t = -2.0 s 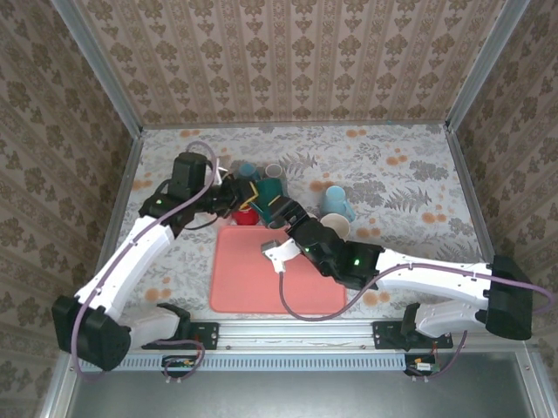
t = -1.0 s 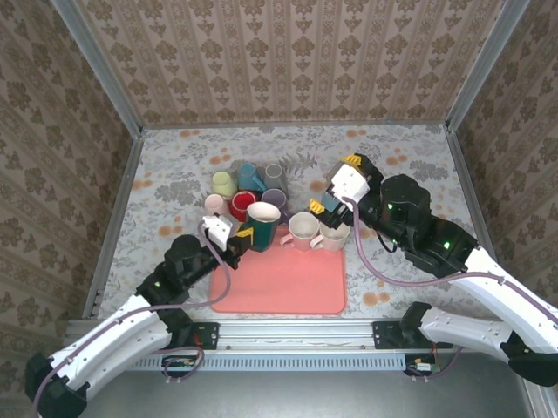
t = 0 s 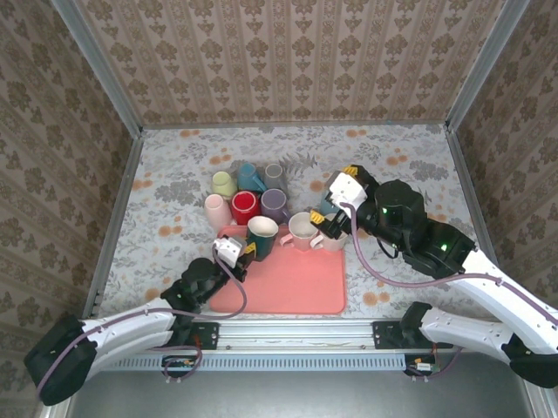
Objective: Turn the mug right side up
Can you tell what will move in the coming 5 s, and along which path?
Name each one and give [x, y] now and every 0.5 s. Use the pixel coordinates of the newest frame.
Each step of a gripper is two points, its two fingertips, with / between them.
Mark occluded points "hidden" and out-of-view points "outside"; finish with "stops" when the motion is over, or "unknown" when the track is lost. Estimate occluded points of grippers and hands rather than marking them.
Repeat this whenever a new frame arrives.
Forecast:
dark green mug: [262, 238] [256, 239] [251, 240] [247, 240] [246, 241] [247, 243] [250, 241] [260, 234] [271, 232] stops
robot's left gripper: [250, 240]/[253, 242] [247, 241]/[251, 243] [238, 241]/[247, 246] [233, 241]/[237, 242] [234, 246]/[241, 248] [233, 253]/[244, 257] [236, 257]/[240, 258] [249, 249]/[252, 251] [259, 245]/[262, 247] [254, 238]/[267, 248] [234, 224]/[246, 231]

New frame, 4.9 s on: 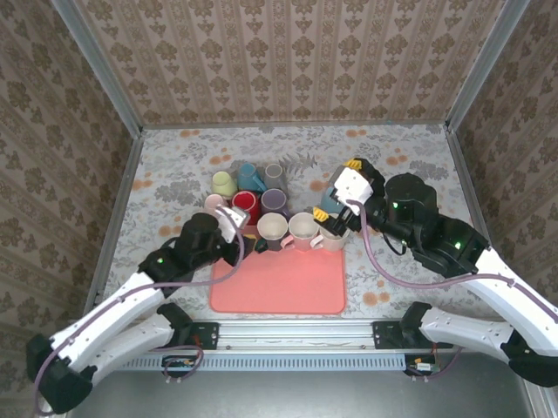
blue mug with red flower: [250, 179] [250, 179] [250, 179] [250, 179] [250, 179] [250, 179] [250, 179] [247, 172] [240, 149] [245, 149] [253, 154]
robot's left gripper: [241, 229]/[253, 237] [220, 184]/[246, 192] [209, 178]/[239, 170] [228, 159]/[250, 144] [233, 176]/[252, 161] [238, 180]/[255, 166] [241, 179]/[252, 168] [237, 169]/[248, 158] [221, 142]/[233, 128] [221, 166]/[228, 157] [239, 167]/[240, 163]
robot's right gripper: [316, 206]/[341, 169] [301, 183]/[332, 159] [302, 181]/[334, 167] [326, 171]/[361, 165] [333, 170]/[370, 165] [334, 171]/[370, 166] [331, 173]/[367, 168] [327, 175]/[364, 168] [322, 173]/[357, 164] [301, 184]/[330, 174] [279, 188]/[297, 183]

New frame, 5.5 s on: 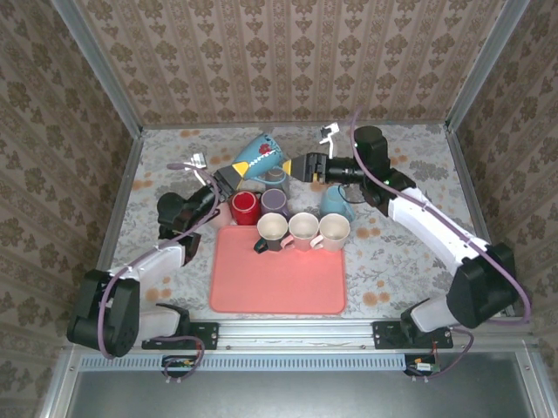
blue mug with red flower: [261, 159] [262, 159] [263, 159] [271, 163] [249, 184] hidden hidden hidden hidden hidden [228, 229]
robot's left gripper: [246, 167]/[246, 165] [248, 167]/[248, 165] [249, 166]/[249, 164] [231, 175]/[242, 170] [164, 203]/[197, 190] [146, 213]/[180, 198] [141, 214]/[175, 197] [141, 214]/[175, 198] [142, 214]/[176, 198] [143, 214]/[177, 198] [148, 212]/[182, 197]
robot's right gripper: [283, 167]/[295, 168] [277, 172]/[281, 173] [276, 172]/[276, 172] [287, 173]/[289, 173] [262, 198]/[265, 197] [242, 235]/[245, 233] [240, 248]/[243, 246] [240, 244]/[243, 242] [233, 242]/[246, 235] [231, 236]/[246, 227] [233, 231]/[248, 222]

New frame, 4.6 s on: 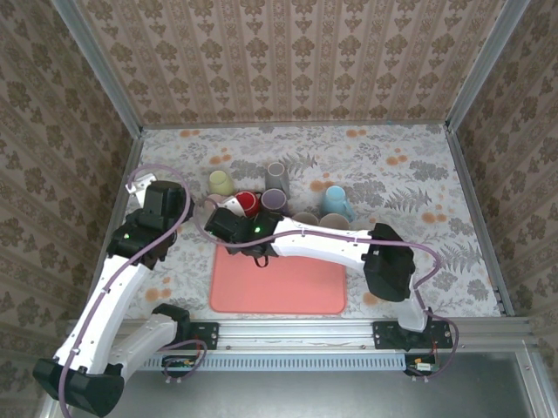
light blue mug: [336, 203] [336, 203] hidden [336, 203] [336, 203] [336, 203] [338, 205] [329, 191] [314, 170] [294, 164] [285, 174]
robot's left gripper: [144, 214]/[178, 197] [149, 211]/[183, 197] [177, 200]/[213, 193] [197, 185]/[233, 182] [205, 189]/[239, 186] [218, 189]/[249, 187] [217, 189]/[247, 187] [222, 188]/[251, 187] [248, 194]/[266, 197] [249, 194]/[262, 204] [262, 199]/[267, 208]
robot's right gripper: [231, 235]/[247, 226] [234, 227]/[249, 218] [266, 197]/[282, 191] [302, 179]/[331, 173] [310, 189]/[338, 178] [321, 202]/[347, 192] [328, 205]/[348, 198] [337, 168]/[360, 171] [320, 160]/[331, 173] [298, 159]/[304, 172] [288, 168]/[292, 181]

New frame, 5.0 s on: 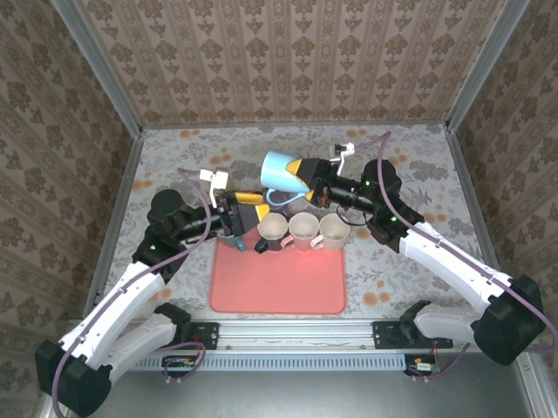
light blue mug: [285, 174] [287, 177] [293, 191] [301, 207] [310, 223] [319, 239] [329, 255] [332, 260] stops
robot's left gripper: [262, 199]/[268, 208] [272, 197]/[276, 202] [277, 197]/[277, 197] [279, 214]/[279, 216] [306, 260]/[307, 263] [311, 260]/[312, 263] [312, 264]/[313, 267] [311, 254]/[318, 269] [305, 249]/[313, 266] [258, 199]/[275, 209] [209, 201]/[228, 199]
robot's right gripper: [288, 169]/[292, 181] [293, 172]/[293, 183] [290, 173]/[289, 183] [313, 180]/[322, 187] [362, 190]/[391, 188] [378, 192]/[413, 191] [370, 198]/[404, 195] [366, 200]/[400, 196] [354, 201]/[388, 197] [331, 198]/[364, 193] [286, 180]/[318, 174]

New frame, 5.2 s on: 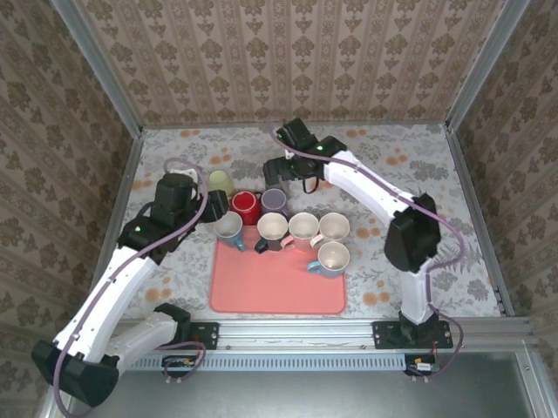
gray mug: [277, 179] [277, 179] [278, 179] [286, 164] [300, 144] [303, 169] [303, 184] [294, 184] [283, 191] [275, 194] [273, 192]
robot's left gripper: [203, 201]/[222, 197] [212, 201]/[231, 199] [212, 201]/[231, 200] [209, 200]/[229, 199] [217, 197]/[239, 199] [236, 222]/[249, 224] [265, 227]/[270, 228] [278, 217]/[280, 218] [282, 214]/[282, 215] [280, 211]/[280, 212] [271, 210]/[271, 211]
robot's right gripper: [272, 175]/[303, 168] [265, 174]/[293, 166] [268, 177]/[291, 171] [274, 170]/[292, 166] [309, 119]/[328, 124] [319, 166]/[330, 175] [312, 177]/[319, 186] [301, 178]/[306, 187] [291, 185]/[295, 193] [284, 187]/[287, 195] [278, 185]/[286, 197]

